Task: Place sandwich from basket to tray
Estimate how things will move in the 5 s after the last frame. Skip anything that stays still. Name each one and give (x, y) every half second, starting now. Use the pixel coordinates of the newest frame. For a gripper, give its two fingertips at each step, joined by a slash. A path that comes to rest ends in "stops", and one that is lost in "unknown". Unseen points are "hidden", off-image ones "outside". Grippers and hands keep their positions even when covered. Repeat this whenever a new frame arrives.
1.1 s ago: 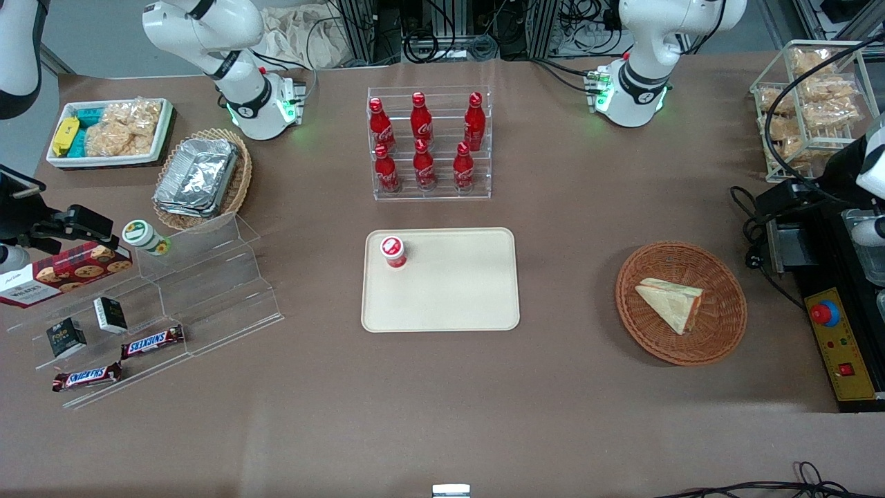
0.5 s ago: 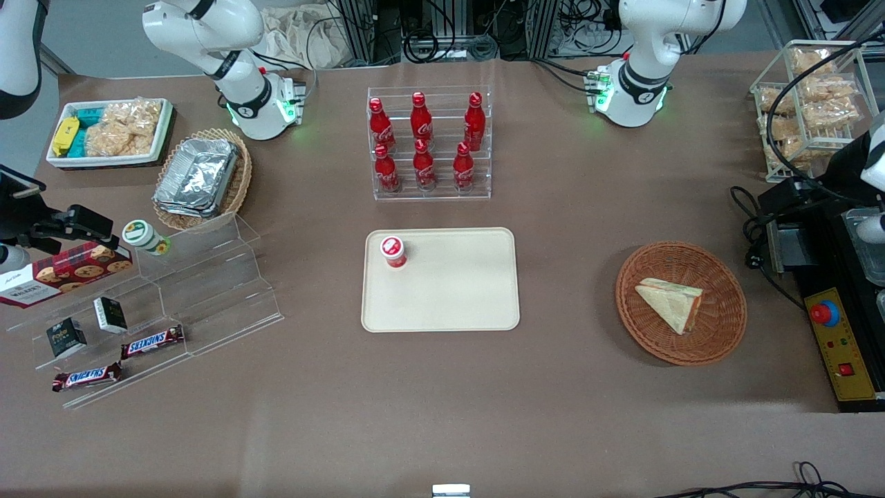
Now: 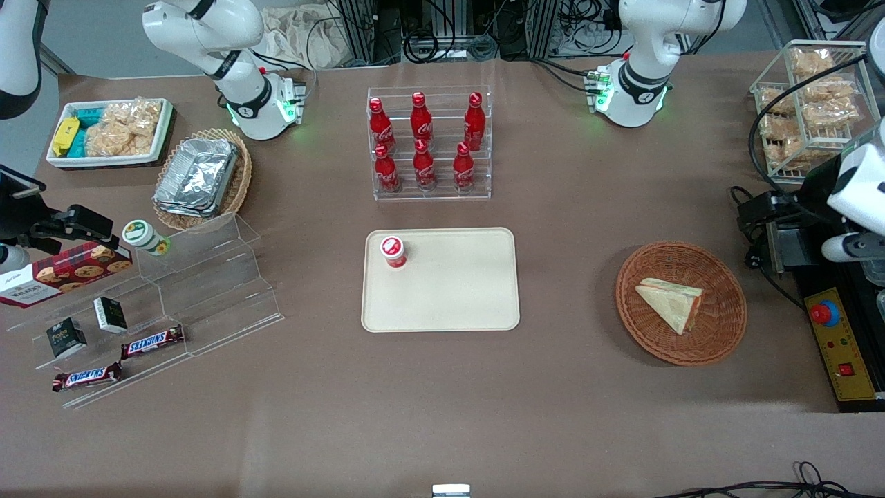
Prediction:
wrapped triangular sandwich: (672, 302) (672, 302) (672, 302) (672, 302) (672, 302) (671, 302) (670, 304) (650, 286) (620, 259) (593, 234) hidden
gripper: (744, 234)/(800, 229) (722, 255)/(774, 249) (717, 302)/(757, 286) (710, 315)/(737, 295) (694, 327)/(718, 307) (681, 321)/(705, 302) (679, 315)/(693, 306) (685, 320)/(692, 317) (695, 279)/(702, 277) (588, 232)/(596, 230) (501, 242)/(508, 241)

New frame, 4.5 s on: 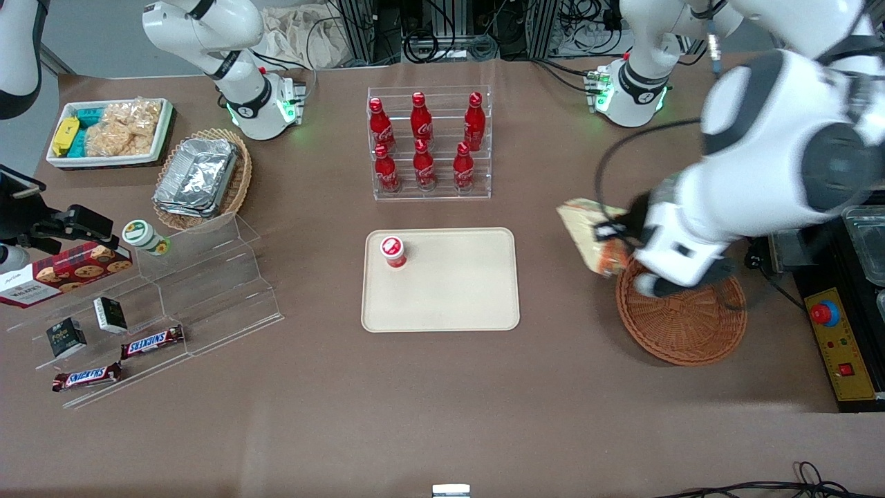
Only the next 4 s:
wrapped triangular sandwich: (593, 234) hidden hidden hidden hidden hidden (494, 281) stops
gripper: (599, 235)/(607, 233) (505, 239)/(512, 238) (491, 274)/(497, 274) (490, 284)/(497, 283) (487, 294)/(519, 290) (549, 292)/(596, 285) (642, 252)/(699, 245) (752, 223)/(814, 219) (807, 202)/(873, 201)

